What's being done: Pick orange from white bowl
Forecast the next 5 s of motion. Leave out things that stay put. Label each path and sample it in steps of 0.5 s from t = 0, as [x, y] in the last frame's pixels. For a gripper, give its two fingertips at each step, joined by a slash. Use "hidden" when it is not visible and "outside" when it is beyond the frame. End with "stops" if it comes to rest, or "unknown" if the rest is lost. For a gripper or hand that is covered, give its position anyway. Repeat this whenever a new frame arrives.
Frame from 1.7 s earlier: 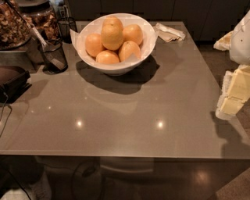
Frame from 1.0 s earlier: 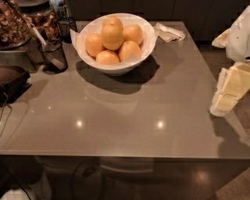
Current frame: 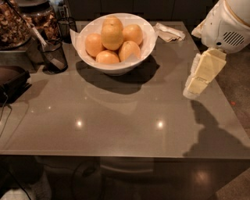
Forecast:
robot gripper: [189, 95]/[193, 34] [175, 87]/[181, 29] [165, 80]/[171, 26] [155, 73]/[163, 23] [144, 66]/[156, 20] [136, 59]/[152, 17] [127, 52]/[148, 14] [121, 46]/[143, 13] [117, 42]/[137, 13] [113, 38]/[130, 14] [111, 38]/[128, 14]

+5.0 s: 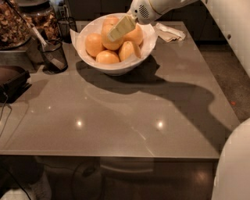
orange: [112, 37] [112, 37] [112, 37] [112, 37] [112, 37] [112, 37] [112, 37] [111, 35] [111, 29] stops
robot gripper: [111, 38]/[128, 14] [109, 41]/[125, 17] [107, 43]/[123, 18] [106, 46]/[120, 20] [107, 48]/[118, 23] [106, 49]/[117, 24] [106, 48]/[116, 27] [105, 47]/[114, 28] [105, 42]/[114, 22] stops

